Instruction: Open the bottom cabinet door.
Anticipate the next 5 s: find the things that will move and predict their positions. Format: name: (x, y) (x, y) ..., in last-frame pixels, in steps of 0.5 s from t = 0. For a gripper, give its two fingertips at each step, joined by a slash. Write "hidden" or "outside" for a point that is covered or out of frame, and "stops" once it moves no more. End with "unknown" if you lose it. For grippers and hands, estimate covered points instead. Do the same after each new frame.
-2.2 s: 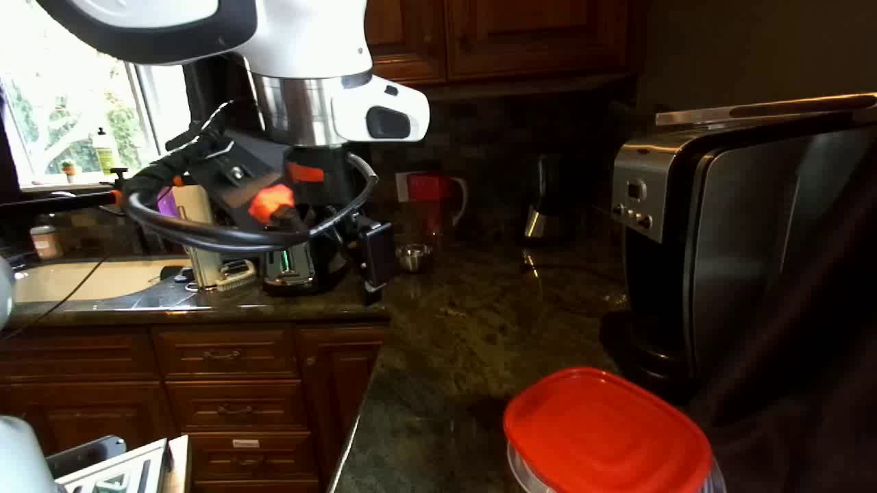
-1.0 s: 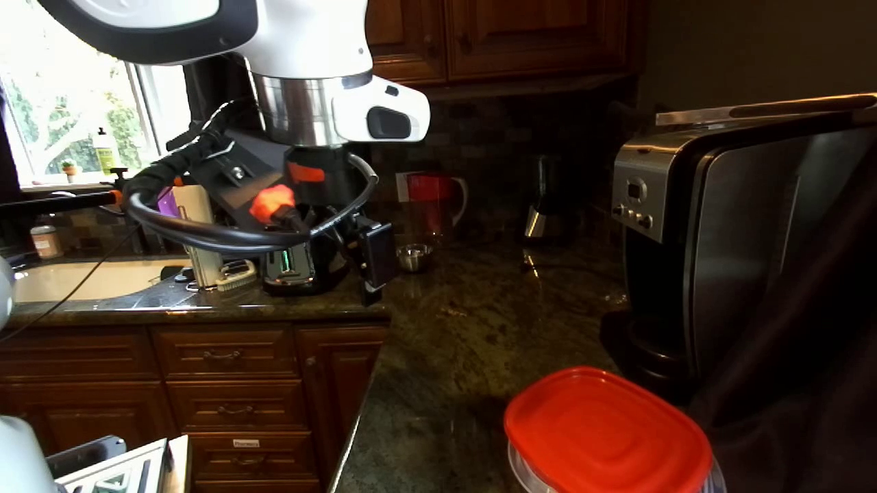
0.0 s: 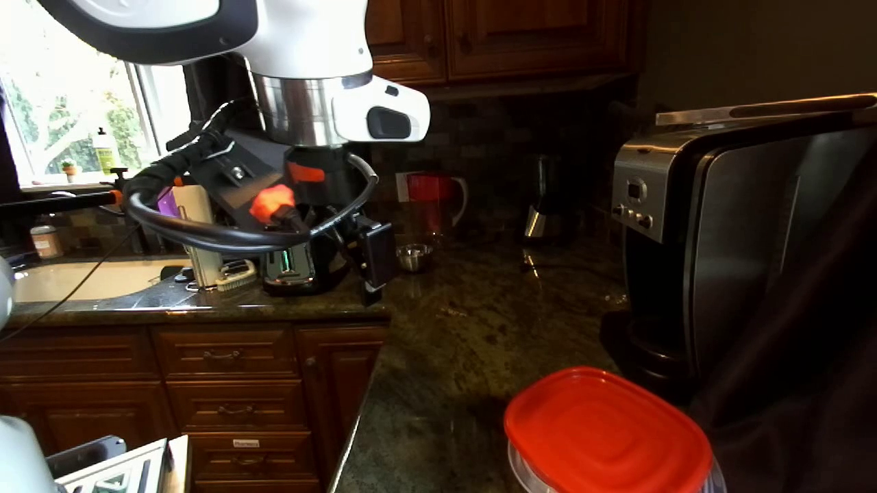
gripper: (371, 302)/(327, 264) (378, 276)/(337, 242) (353, 296)/(314, 265) (339, 273)/(301, 252) (334, 278)/(295, 256) (295, 299)/(248, 279) (293, 302)/(245, 285) (316, 304)/(276, 296) (302, 359)/(264, 351) (307, 354)/(270, 348) (297, 356)/(258, 357)

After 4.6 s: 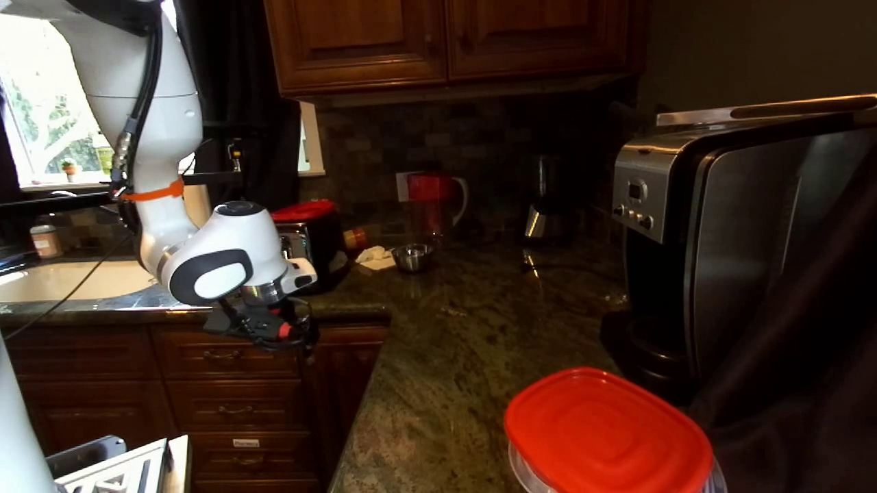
gripper: (307, 351)/(269, 347) (297, 362)/(257, 363) (312, 355)/(274, 357) (325, 355)/(289, 356) (324, 356)/(295, 357) (320, 362)/(305, 362) (312, 373)/(299, 372) (288, 418)/(274, 415) (289, 428)/(276, 424) (305, 388)/(281, 382) (316, 373)/(280, 368)

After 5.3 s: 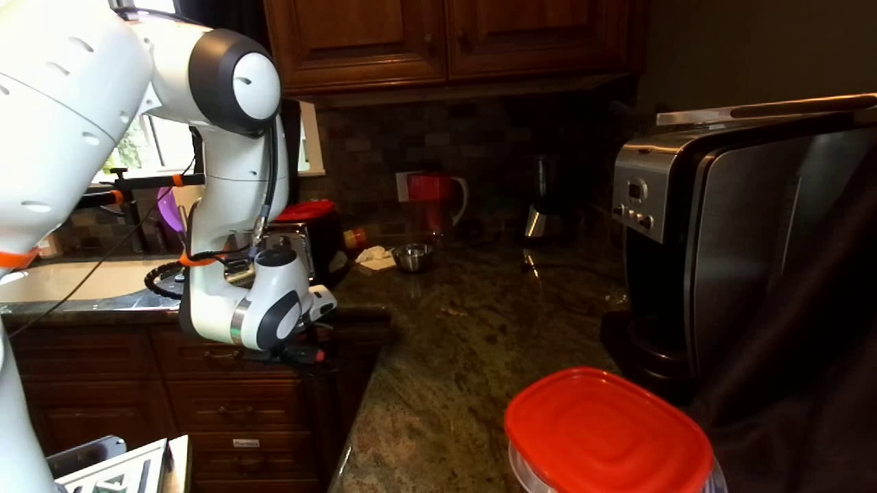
wooden cabinet door: (352, 408) (352, 408) (351, 411) (347, 419) (343, 426) stops
gripper: (324, 362)/(288, 359) (324, 357)/(292, 359) (320, 361)/(305, 362) (311, 381)/(298, 381) (318, 414)/(300, 412) (361, 408)/(335, 397) (353, 408)/(337, 391) (325, 357)/(305, 344) (309, 329)/(283, 316) (319, 353)/(295, 337) (334, 390)/(316, 370)

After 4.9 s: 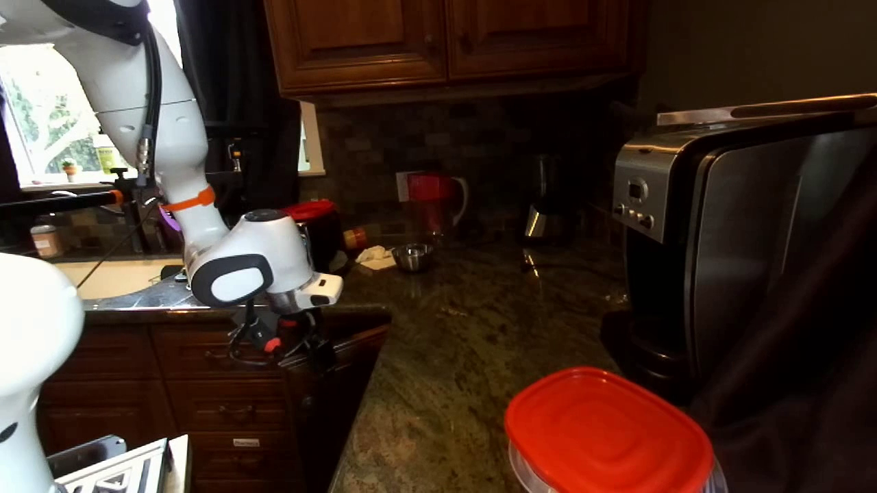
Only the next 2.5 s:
wooden cabinet door: (343, 427) (350, 439) stops
gripper: (329, 373)/(309, 355) (351, 407)/(336, 387) (337, 402)/(325, 384) (337, 363)/(325, 348) (355, 304)/(342, 290) (368, 269)/(353, 257)

